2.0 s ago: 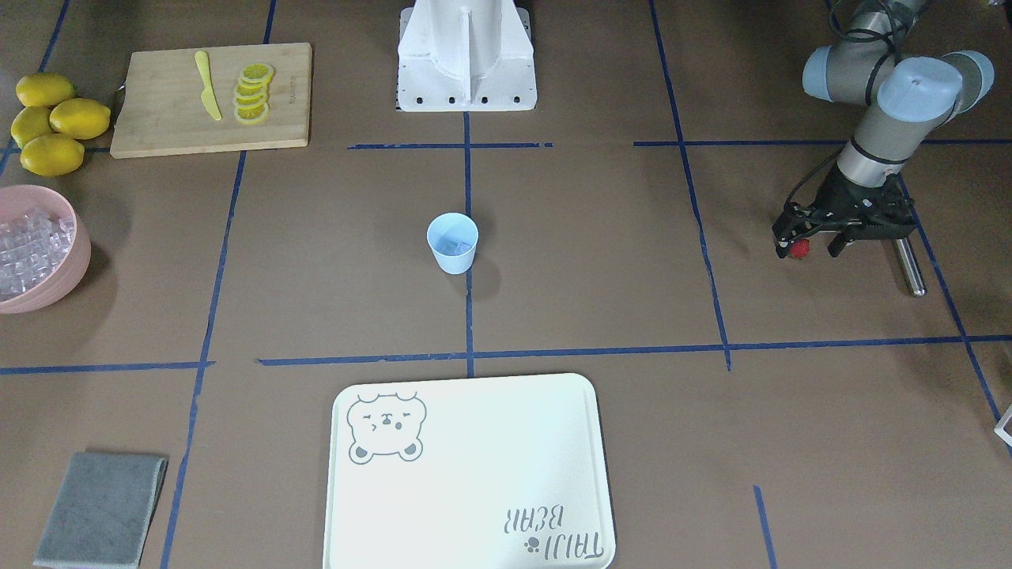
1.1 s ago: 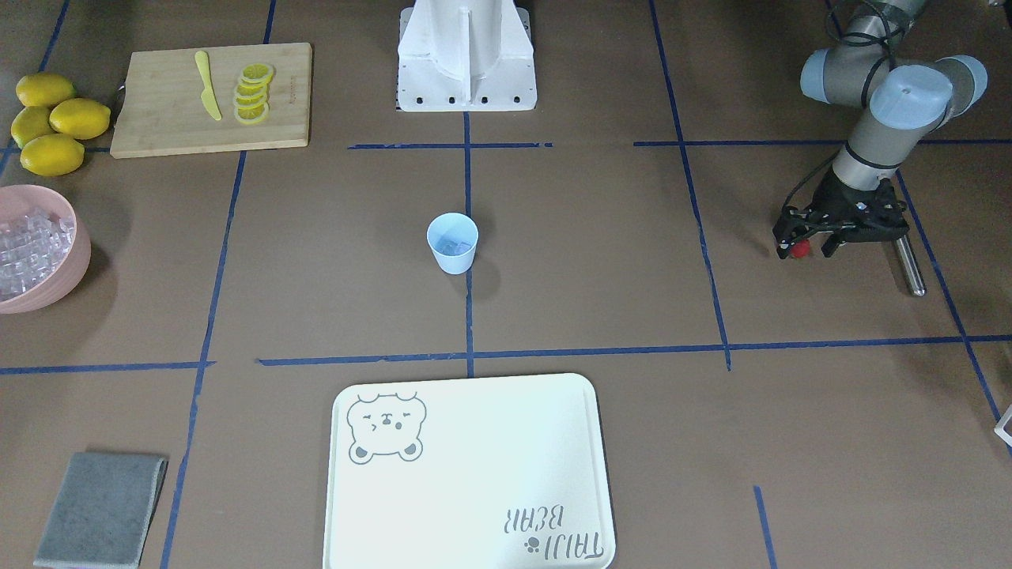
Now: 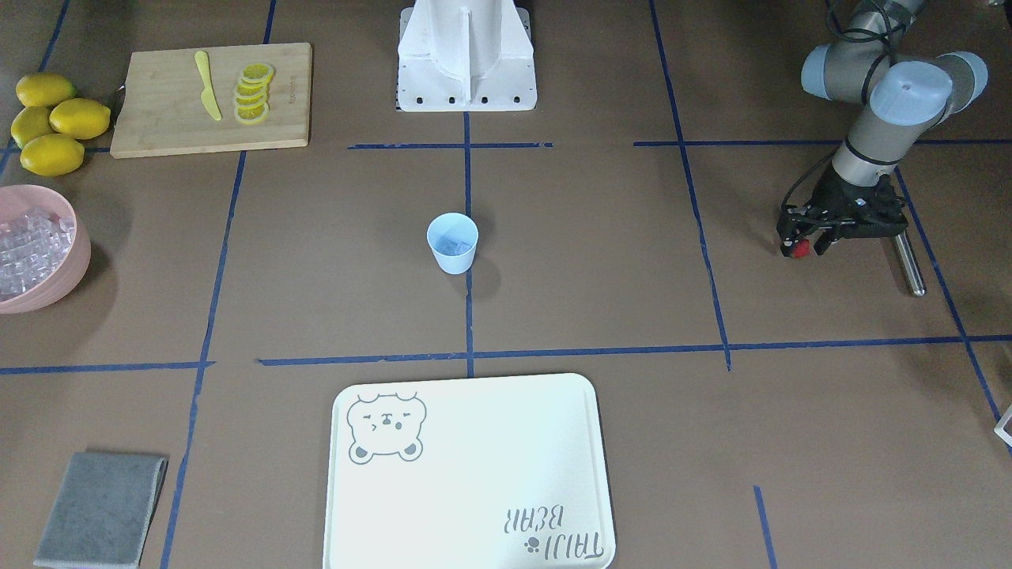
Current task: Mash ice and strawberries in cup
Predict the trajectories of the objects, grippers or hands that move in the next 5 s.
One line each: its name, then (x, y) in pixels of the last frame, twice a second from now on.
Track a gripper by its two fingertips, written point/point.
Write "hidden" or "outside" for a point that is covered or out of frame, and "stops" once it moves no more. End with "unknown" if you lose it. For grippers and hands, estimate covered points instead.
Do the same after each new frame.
red strawberry: (800, 248) (794, 238) (761, 229) (673, 219) (568, 212) (502, 217) (459, 224) (457, 234) (455, 245) stops
robot's left gripper: (816, 252)/(782, 253) (804, 251)/(787, 251) (774, 229)/(756, 229) (681, 227)/(662, 228) (566, 213)/(547, 214) (483, 216)/(463, 218) (464, 225)/(445, 228) (462, 226)/(443, 228) (480, 220)/(427, 223) (519, 221)/(460, 222) (664, 209)/(604, 206)

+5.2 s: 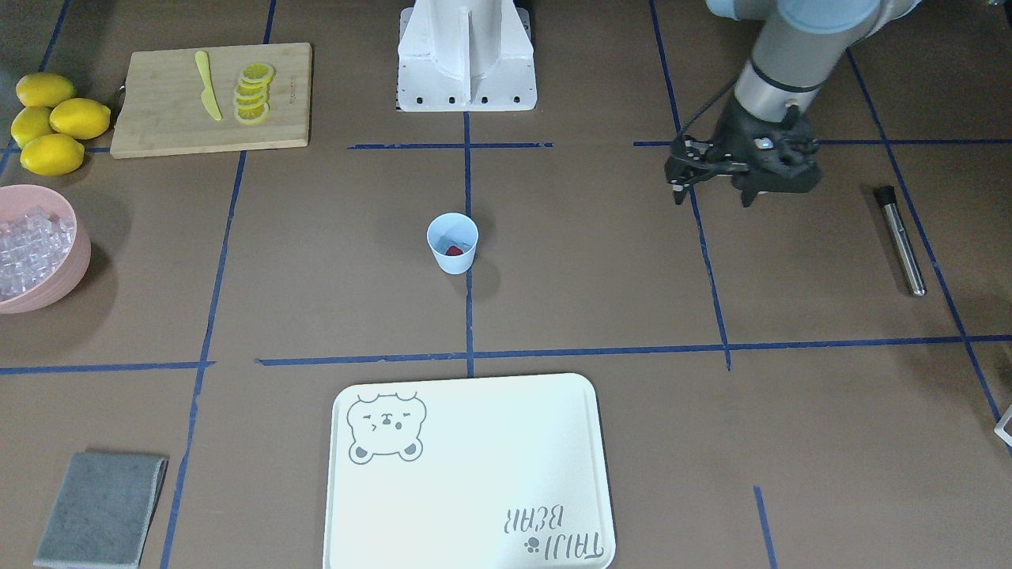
steel muddler with black tip: (900, 240) (900, 240) (900, 240) (900, 240) (900, 240) (900, 240) (900, 240) (899, 240) (899, 240) (888, 244) (869, 252)
robot's left gripper: (736, 204)/(674, 201) (885, 195)/(821, 193) (935, 226)/(877, 221) (945, 249)/(895, 247) (955, 261)/(906, 264) (939, 267)/(890, 271) (930, 266)/(882, 269) (931, 264)/(884, 268) (922, 266)/(888, 269) (904, 267)/(889, 267) (881, 280)/(864, 276)

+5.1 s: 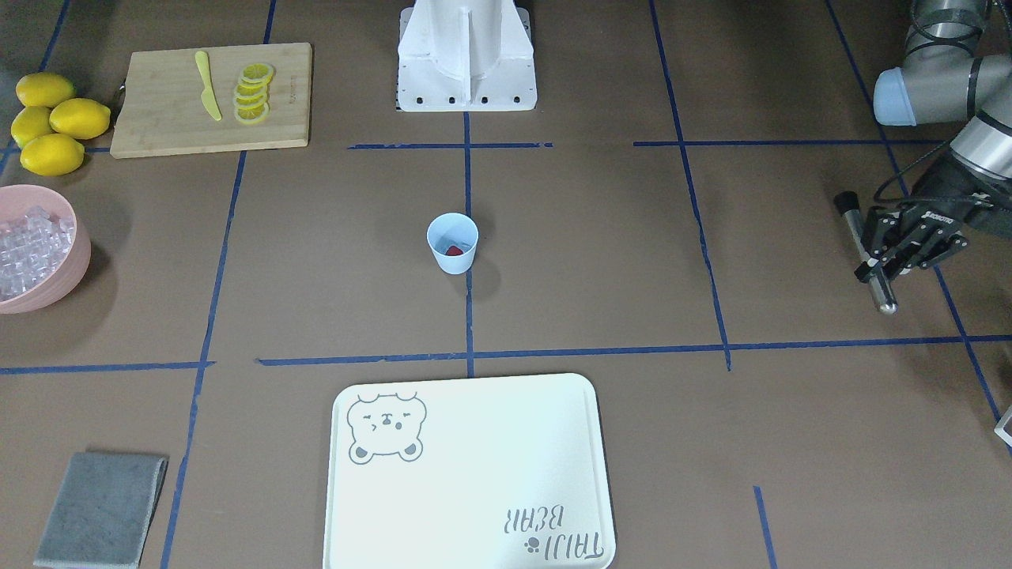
steel muddler with black tip: (866, 253) (779, 258) (683, 243) (583, 197) (538, 195) (498, 190) (470, 190) (453, 203) (448, 208) stops
robot's left gripper: (875, 285)/(858, 281) (814, 320)/(791, 311) (678, 266)/(656, 253) (581, 206)/(561, 190) (540, 199)/(521, 183) (502, 194)/(483, 181) (466, 188)/(446, 175) (452, 211)/(433, 198) (443, 202)/(426, 189) (445, 206)/(428, 193) (449, 216)/(432, 203)

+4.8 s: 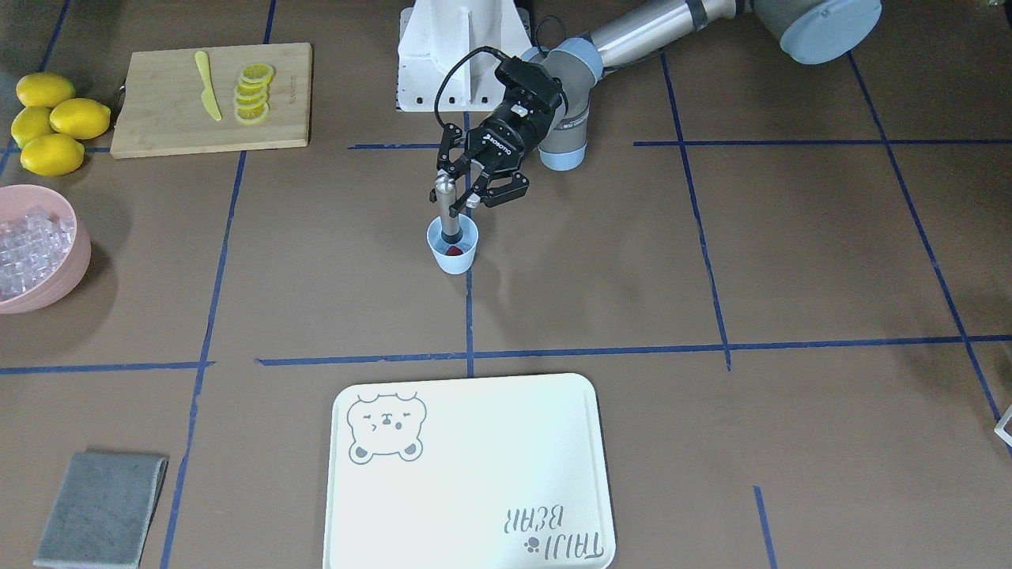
steel muddler with black tip: (448, 210) (449, 212) (451, 214) (451, 213) (447, 200) (462, 183) (519, 182) (595, 190) (671, 197) (739, 194) (799, 182)
robot's left gripper: (446, 211)/(430, 198) (450, 219)/(434, 206) (450, 215)/(433, 203) (451, 215)/(434, 203) (449, 207)/(431, 195) (458, 175)/(439, 160) (506, 200)/(486, 182) (581, 210)/(563, 193) (657, 224)/(641, 214) (775, 221)/(762, 219) (814, 211)/(803, 213)

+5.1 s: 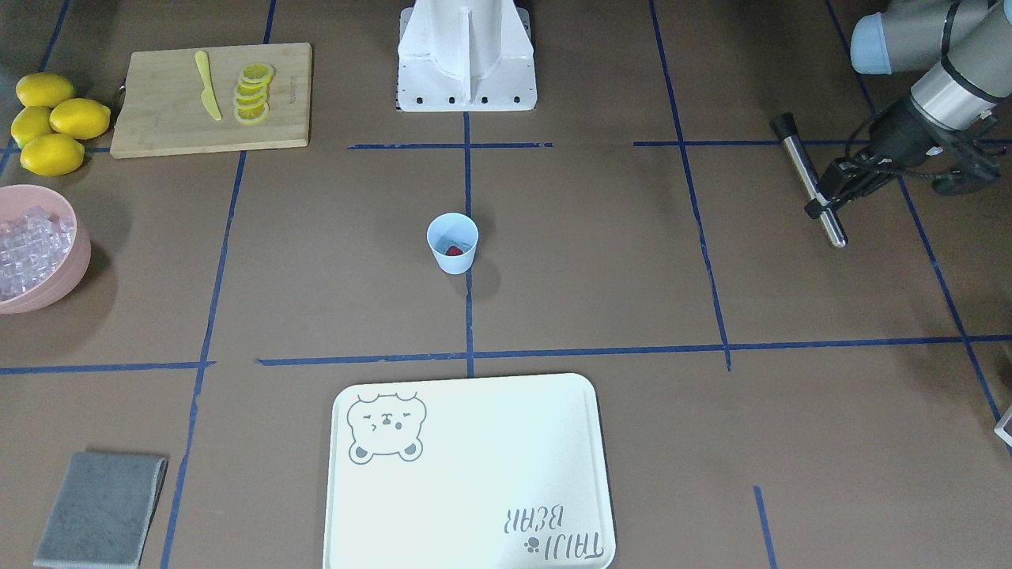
steel muddler with black tip: (808, 180) (854, 198) (901, 215) (905, 221) (894, 223) (892, 226) stops
robot's left gripper: (818, 214)/(806, 215) (878, 241)/(864, 241) (922, 250)/(906, 251) (920, 251)/(904, 254) (906, 252)/(890, 253) (910, 254)/(893, 255) (911, 255)/(894, 256) (932, 250)/(878, 251) (982, 237)/(922, 235) outside/(987, 205) outside

